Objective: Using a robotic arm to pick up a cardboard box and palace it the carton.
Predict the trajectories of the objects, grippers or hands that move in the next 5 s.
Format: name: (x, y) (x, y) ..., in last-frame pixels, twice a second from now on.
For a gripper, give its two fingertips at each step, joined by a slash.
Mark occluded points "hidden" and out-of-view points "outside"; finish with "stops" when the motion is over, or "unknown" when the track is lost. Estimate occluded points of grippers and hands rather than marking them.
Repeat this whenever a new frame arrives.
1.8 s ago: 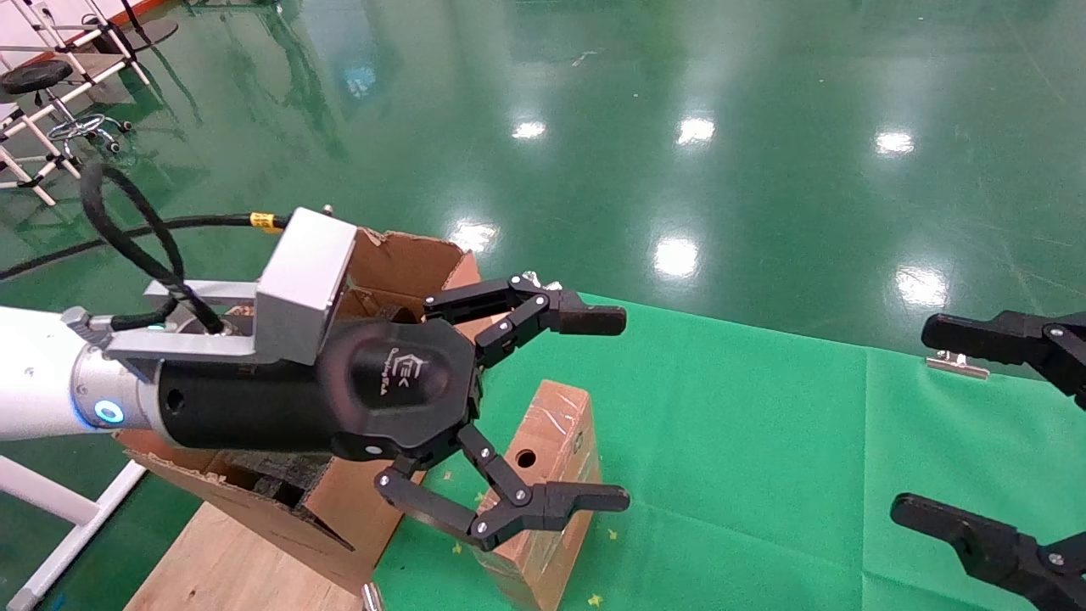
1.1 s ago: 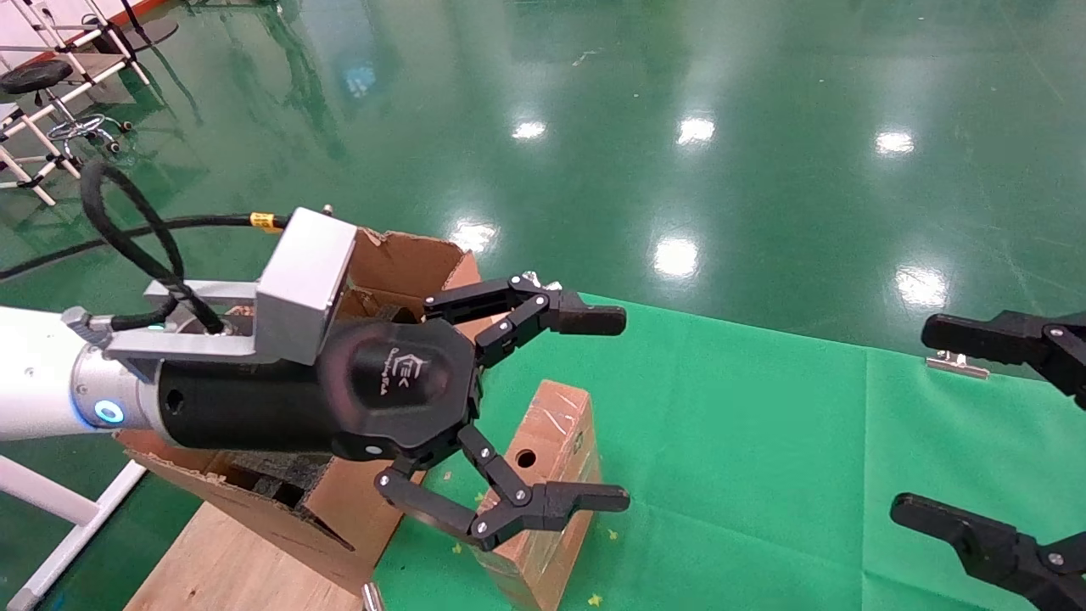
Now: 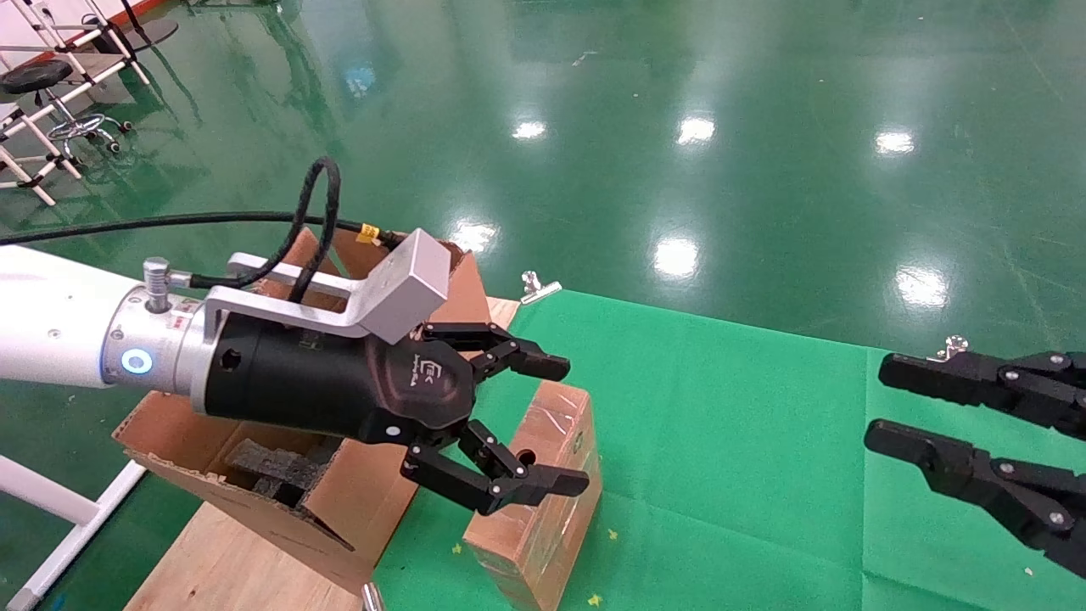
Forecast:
small taped cardboard box: (535, 494) (535, 494) (535, 494) (535, 494) (535, 494) (537, 499) (540, 504) (474, 360) (353, 188) (234, 292) (236, 345)
robot's left gripper: (575, 468)/(564, 376) (559, 462)/(535, 393) (550, 492)/(517, 429) (560, 515)/(522, 453) (561, 517)/(522, 457) (561, 514)/(527, 462) (557, 503)/(538, 475) (525, 355)/(513, 344) (328, 179)/(316, 172) (235, 272)/(223, 266) (211, 308)/(199, 302)
robot's right gripper: (1052, 494)/(1065, 413) (1046, 461)/(1049, 438) (1046, 453)/(1047, 445) (1046, 453)/(1047, 445) (1046, 456)/(1049, 441) (1049, 482)/(1059, 421) (1071, 530)/outside outside stops

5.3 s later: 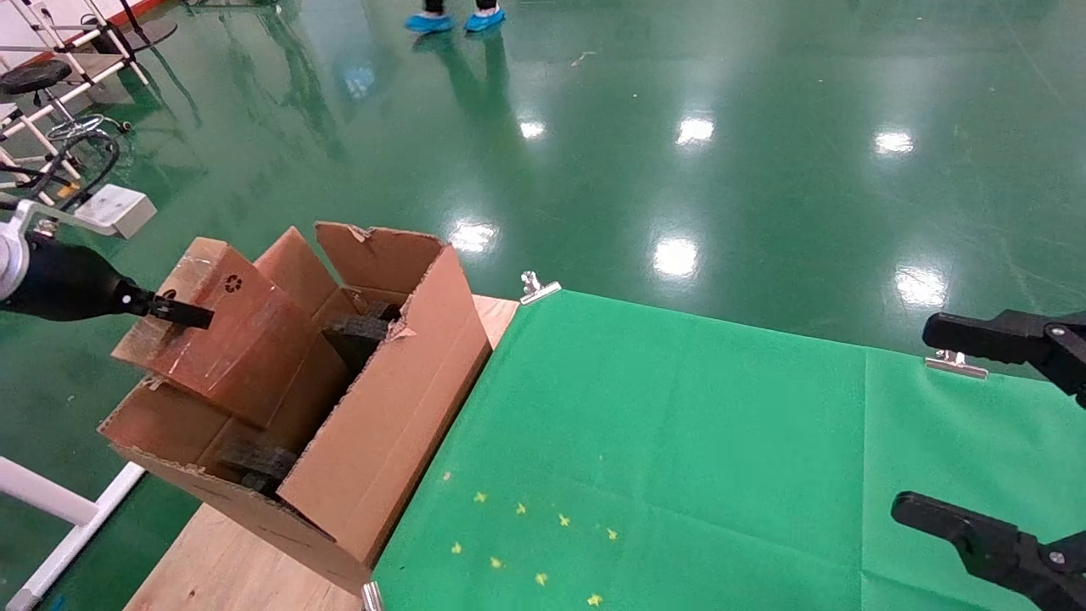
small taped cardboard box: (231, 345) (248, 358) (265, 372) (282, 385) (288, 395) (290, 402) (310, 414) (329, 426) stops
robot's left gripper: (206, 313)/(195, 307) (224, 333)/(214, 328) (249, 351)/(240, 347) (273, 368)/(265, 365) (288, 383)/(280, 380) (292, 392)/(285, 389) (292, 392)/(280, 387) (296, 376)/(268, 365) (324, 291)/(280, 282) (365, 222)/(328, 232) (400, 225)/(366, 229)

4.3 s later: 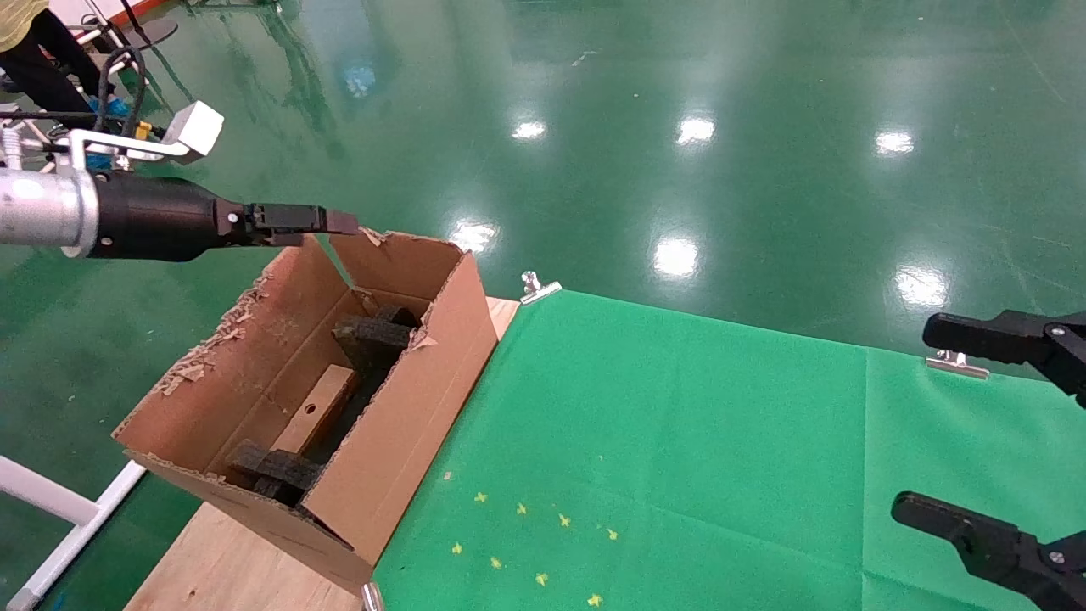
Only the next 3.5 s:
robot's left gripper: (354, 238)/(313, 241) (379, 219)/(344, 229) (446, 240)/(415, 230) (515, 281)/(491, 242) (573, 351)/(558, 271) (614, 464)/(612, 326) (621, 498)/(622, 342) (619, 487)/(619, 337)

